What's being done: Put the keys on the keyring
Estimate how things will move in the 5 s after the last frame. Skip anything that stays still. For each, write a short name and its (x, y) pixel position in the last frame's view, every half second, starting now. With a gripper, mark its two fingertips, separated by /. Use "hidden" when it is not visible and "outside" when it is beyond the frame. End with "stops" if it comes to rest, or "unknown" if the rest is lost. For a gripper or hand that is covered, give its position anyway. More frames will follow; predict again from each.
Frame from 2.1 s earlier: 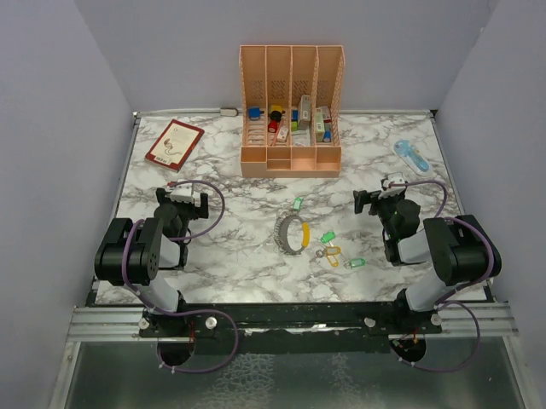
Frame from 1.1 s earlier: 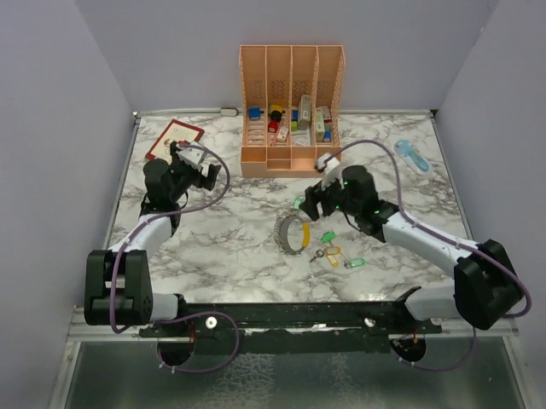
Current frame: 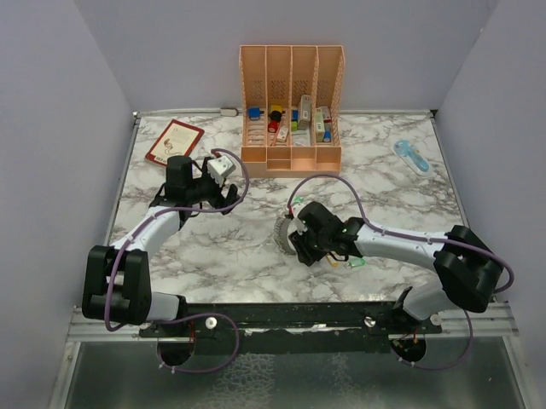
large metal keyring with yellow grip: (292, 233) (292, 233) (292, 233) (292, 233) (290, 232) (288, 230) (286, 236) (281, 234) (279, 235) stops
robot's left gripper: (228, 180)/(243, 198) (229, 181)/(244, 199) (230, 182)/(245, 200) (230, 183)/(245, 201) (232, 178)/(247, 196) (249, 179)/(260, 198) (264, 187)/(270, 207) (273, 199)/(276, 220) (273, 202)/(275, 224) (276, 205)/(275, 227) (278, 211)/(275, 229)
robot's right gripper: (300, 259)/(308, 252) (296, 251)/(303, 244) (297, 254)/(303, 247) (298, 254)/(301, 250) (297, 250)/(298, 250) (292, 231)/(293, 230) (289, 222)/(289, 221) (282, 222)/(283, 221) (281, 226)/(281, 225) stops

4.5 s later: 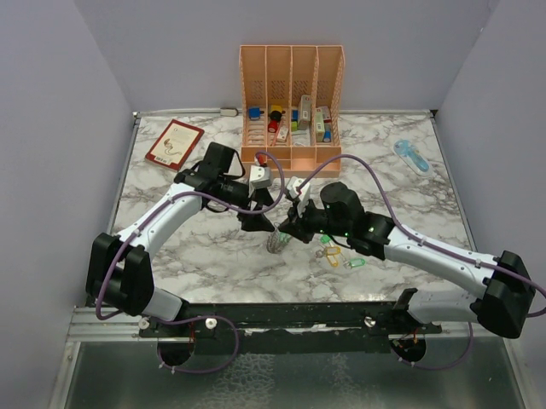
large metal keyring with yellow grip: (278, 238) (276, 236) (276, 235) (274, 234) (273, 224) (270, 197) (263, 207) (262, 217) (264, 218) (267, 215) (267, 213)
robot's left gripper: (277, 206)/(276, 228) (278, 212)/(276, 228) (277, 218)/(276, 224) (276, 224)/(276, 224) (274, 219)/(274, 219) (274, 190)/(274, 191) (262, 198)/(263, 198) (264, 206)/(264, 207) (264, 210)/(264, 210) (266, 204)/(267, 204) (267, 201)/(268, 201)
robot's right gripper: (279, 228)/(279, 227) (278, 227)/(279, 226) (277, 226)/(277, 225) (276, 226)/(277, 225) (282, 222)/(286, 217) (297, 208)/(309, 199) (309, 210)/(323, 203) (318, 219)/(329, 214) (325, 239)/(336, 237) (337, 234)/(343, 234) (332, 226)/(337, 226)

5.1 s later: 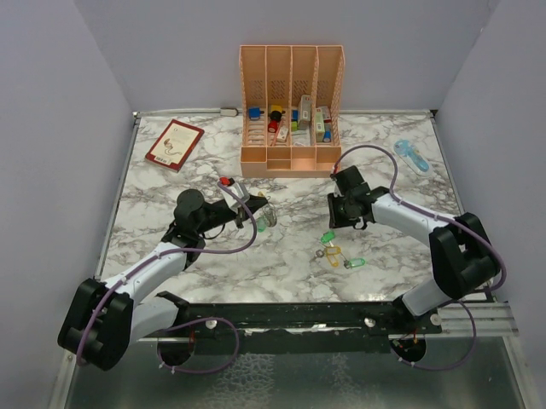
key with green tag: (328, 238) (328, 238) (327, 238) (324, 228) (305, 200) (288, 199) (279, 199) stops
robot's right gripper: (331, 226)/(336, 225) (330, 228)/(334, 227) (331, 232)/(334, 232) (331, 222)/(332, 222) (310, 191)/(311, 190) (284, 193)/(285, 193) (277, 190)/(277, 190) (275, 191)/(276, 191) (276, 191)/(276, 191) (278, 189)/(278, 189) (279, 187)/(280, 187)

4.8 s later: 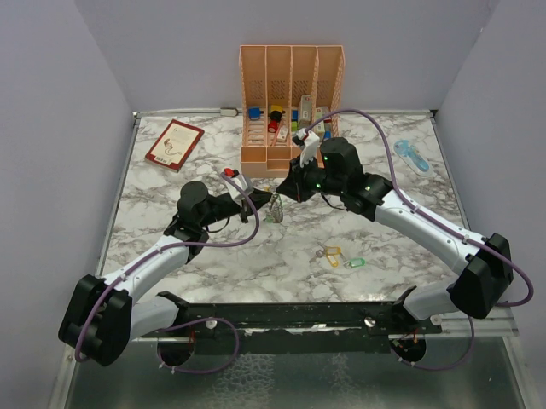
key with green tag: (279, 200) (282, 195) (288, 191) (294, 194) (286, 191) (282, 194) (281, 198) (281, 199) (280, 193) stops
robot's right gripper: (279, 188)/(279, 187) (280, 186)/(280, 186) (290, 180)/(291, 179) (295, 185)/(296, 184) (287, 181)/(288, 180) (282, 185)/(283, 184) (277, 189)/(278, 188) (278, 188)/(278, 188) (281, 185)/(281, 184) stops

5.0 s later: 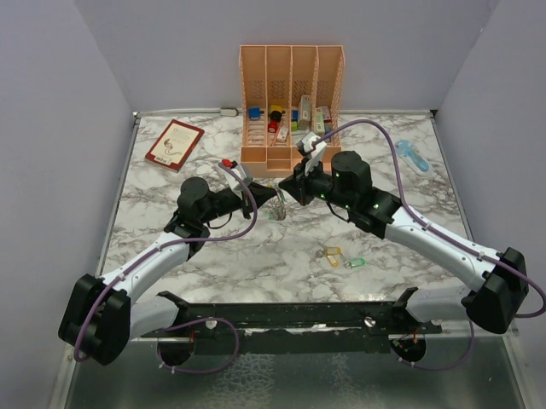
key with green tag: (281, 193) (281, 195) (282, 196) (282, 195) (284, 196) (285, 199) (284, 199) (285, 199) (282, 202) (284, 199) (285, 208)
robot's right gripper: (279, 183)/(280, 183) (279, 184)/(280, 183) (281, 185)/(282, 185) (282, 184)/(283, 184) (284, 186)/(284, 185) (283, 189)/(284, 188) (283, 191)/(284, 190) (284, 190)/(285, 189) (282, 193)/(287, 188) (294, 189)/(297, 186) (288, 204)/(292, 198)

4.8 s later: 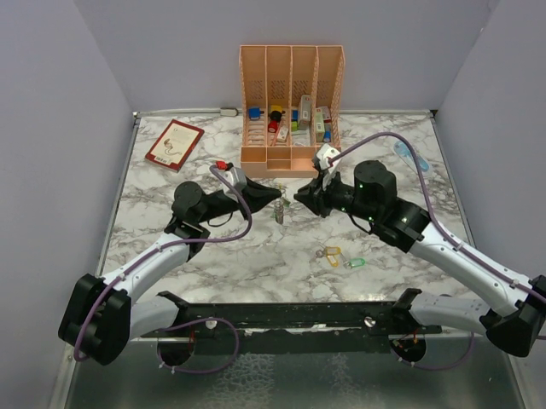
large metal keyring with yellow grip: (279, 208) (279, 225) (282, 229) (281, 230) (280, 232) (280, 232) (281, 232) (281, 232) (288, 235) (295, 227) (303, 207)
key with green tag: (285, 200) (284, 222) (288, 233) (285, 233) (283, 233) (284, 233) (284, 233) (285, 236) (290, 235) (305, 230) (300, 203)
robot's left gripper: (281, 191)/(282, 192) (283, 212)/(283, 212) (284, 218)/(284, 219) (284, 219)/(284, 219) (284, 220)/(284, 220) (284, 220)/(284, 220) (284, 220)/(284, 221) (284, 221)/(284, 221) (286, 202)/(286, 218) (282, 189)/(285, 205) (279, 179)/(284, 195)
robot's right gripper: (294, 195)/(297, 191) (290, 215)/(292, 209) (291, 225)/(292, 221) (289, 222)/(289, 219) (285, 219)/(285, 217) (284, 219)/(285, 217) (284, 221)/(285, 217) (284, 221)/(284, 220) (292, 226)/(292, 225) (299, 214)/(300, 214) (302, 195)/(304, 196)

